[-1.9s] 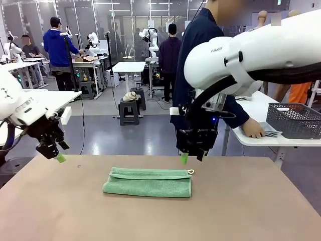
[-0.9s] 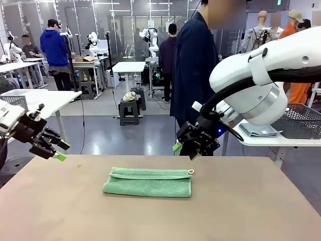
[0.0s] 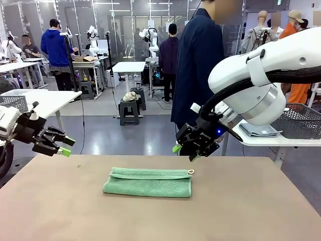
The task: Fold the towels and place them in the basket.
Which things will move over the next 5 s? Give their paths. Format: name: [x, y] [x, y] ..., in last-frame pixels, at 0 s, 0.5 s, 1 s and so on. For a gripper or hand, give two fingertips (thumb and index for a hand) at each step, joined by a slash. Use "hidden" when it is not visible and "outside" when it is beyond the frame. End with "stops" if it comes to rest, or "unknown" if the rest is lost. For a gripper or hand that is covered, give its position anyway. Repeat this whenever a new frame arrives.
light green towel: [149, 183] [149, 183] [149, 183] [149, 183] [149, 183] [149, 183] [149, 183] [149, 183] [149, 183] [149, 183] [160, 182]
dark green towel: hidden hidden hidden [223, 93] [223, 93] [224, 91] [226, 89] [227, 89] [225, 98] [224, 105] [226, 105]
hand on the left: outside outside outside outside outside [224, 100]/[223, 105] [233, 94]/[232, 98] [241, 89]/[241, 94] [242, 94]/[242, 100] [231, 107]/[232, 112] [236, 107]/[237, 112]
hand on the right: outside outside outside [217, 95]/[221, 93] [217, 91]/[221, 89] [222, 82]/[226, 80] [228, 74]/[232, 72] [232, 71]/[236, 69] [230, 82]/[233, 82] outside outside
robot's right gripper: [189, 160]/[174, 151] [192, 165]/[176, 156] [193, 177]/[176, 169] [195, 181]/[178, 176] [195, 183]/[179, 178] [194, 185]/[178, 180] [192, 187]/[178, 183] [188, 186]/[183, 185] [187, 185]/[185, 185] [187, 185]/[186, 185] [198, 179]/[197, 179]

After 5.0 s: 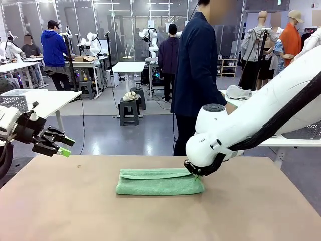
light green towel: [160, 182] [160, 180] [153, 178] [144, 178] [140, 180] stops
dark green towel: [226, 105] [256, 82] hidden hidden [242, 109] [242, 109] hidden [243, 109] hidden hidden [242, 110]
hand on the left: [236, 107]/[237, 112] [272, 67]/[275, 70] outside outside outside outside outside outside [256, 111]/[256, 115] [254, 112]/[253, 116] [251, 113]/[248, 116]
hand on the right: outside [253, 63]/[257, 61] [237, 78]/[241, 77] outside outside [214, 90]/[217, 91] outside outside outside outside outside
robot's right gripper: [198, 179]/[197, 179] [196, 166]/[195, 166] [175, 156]/[174, 156] [144, 163]/[144, 163] [125, 173]/[125, 173] [126, 181]/[119, 182] [127, 173]/[117, 172] [160, 159]/[150, 158] [167, 168]/[156, 166] stops

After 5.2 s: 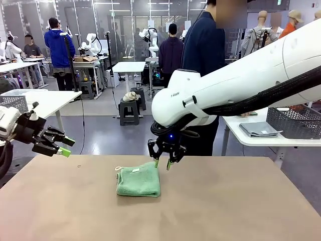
light green towel: [139, 181] [139, 181] [139, 181] [139, 181] [139, 181] [139, 181] [139, 181] [144, 179] [170, 176] [216, 173] [230, 171]
dark green towel: [242, 110] [235, 105] [228, 99] [228, 97] hidden hidden hidden hidden [227, 105] [227, 105] [235, 105]
hand on the left: [249, 113]/[247, 116] outside outside outside outside outside outside outside outside [234, 103]/[232, 108] [243, 101]/[242, 106]
hand on the right: outside outside [219, 85]/[225, 83] [223, 88]/[231, 85] [225, 92]/[231, 91] [226, 94]/[230, 94] outside outside outside outside outside
robot's right gripper: [167, 168]/[156, 165] [167, 169]/[154, 166] [163, 175]/[149, 171] [164, 178]/[150, 174] [160, 179]/[150, 176] [155, 179]/[154, 178] [154, 179]/[153, 178] [155, 178]/[154, 178] [183, 170]/[182, 170] [228, 173]/[227, 172] [259, 170]/[258, 169]

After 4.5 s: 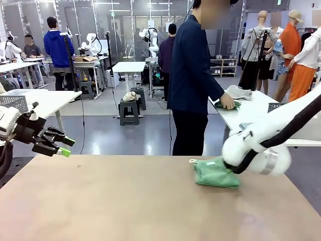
light green towel: [216, 173] [230, 171] [245, 169] [253, 168] stops
white towel: [239, 93] [239, 93] [239, 93] [239, 93] [239, 93] [239, 93] [239, 93] [239, 93] [239, 93] [242, 86] [246, 79]
dark green towel: [227, 105] [235, 105] [242, 106] [251, 114] [258, 126] stops
hand on the left: [234, 103]/[232, 108] [243, 101]/[242, 106] [251, 100]/[252, 103] [263, 108]/[264, 112] [272, 125]/[272, 130] [257, 126]/[260, 132] [213, 130]/[216, 135] [198, 136]/[203, 140] [210, 142]/[216, 143] [201, 134]/[204, 137] [191, 125]/[192, 130]
robot's right gripper: [228, 173]/[227, 172] [259, 170]/[258, 169] [269, 170]/[264, 169] [276, 167]/[262, 165] [291, 139]/[274, 136] [310, 118]/[289, 116] [299, 122]/[277, 118] [296, 120]/[274, 117] stops

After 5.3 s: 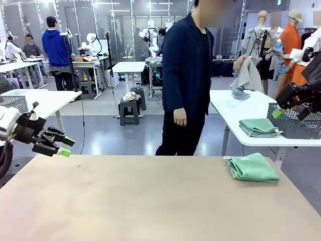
white towel: [248, 75] [194, 98] [155, 119] [148, 116] [135, 174] [147, 209] stops
hand on the left: [186, 120]/[185, 127] [178, 81]/[180, 87] [144, 91]/[146, 96] [116, 91]/[119, 99] [110, 113]/[106, 125] [118, 175]/[119, 186] [118, 171]/[117, 180] [117, 160]/[116, 169] [161, 137]/[160, 142] [178, 132]/[177, 137] [198, 123]/[201, 125]
hand on the right: [243, 60]/[248, 57] [188, 71]/[192, 75] [167, 102]/[167, 109] [179, 100]/[179, 105] [193, 111]/[196, 118] [186, 179]/[190, 181] [187, 175]/[194, 177] [199, 152]/[207, 153] [185, 129]/[190, 133] [192, 124]/[196, 128] outside
robot's left gripper: [69, 155]/[74, 144] [69, 155]/[74, 144] [69, 155]/[74, 144] [69, 155]/[74, 144] [69, 155]/[74, 144] [69, 155]/[74, 144] [69, 155]/[74, 144] [69, 155]/[74, 144] [69, 155]/[74, 144] [69, 148]/[74, 138] [80, 129]/[88, 118]
robot's right gripper: [296, 120]/[274, 117] [296, 120]/[274, 117] [296, 120]/[274, 117] [296, 120]/[274, 117] [296, 120]/[274, 117] [296, 120]/[274, 117] [296, 120]/[274, 117] [296, 120]/[274, 117] [296, 120]/[274, 117] [287, 112]/[267, 111] [232, 81]/[222, 90]

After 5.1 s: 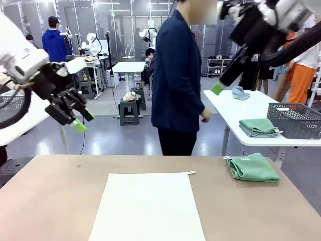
blue-gray towel: [240, 93] hidden hidden hidden hidden hidden hidden [232, 88] [227, 99] [237, 95] [256, 84]
hand on the left: [203, 120]/[207, 122] outside outside outside outside outside outside [232, 86]/[232, 93] [236, 101]/[235, 107] [251, 86]/[251, 91] [268, 63]/[271, 68]
hand on the right: outside outside outside outside outside outside outside [233, 70]/[237, 69] [228, 84]/[231, 83] [236, 77]/[239, 77] [249, 60]/[253, 59]
robot's left gripper: [85, 131]/[94, 120] [97, 157]/[109, 145] [89, 164]/[100, 151] [89, 165]/[99, 152] [89, 166]/[99, 153] [78, 195]/[88, 177] [79, 227]/[88, 205] outside/[94, 224] outside/[100, 228] outside/[102, 235] outside/[103, 238]
robot's right gripper: [219, 82]/[211, 94] [181, 120]/[184, 137] [180, 152]/[186, 170] [181, 154]/[187, 172] [181, 154]/[187, 172] [187, 174]/[194, 195] [194, 194]/[198, 217] [193, 210]/[194, 233] [197, 225]/outside [194, 227]/outside [194, 228]/outside

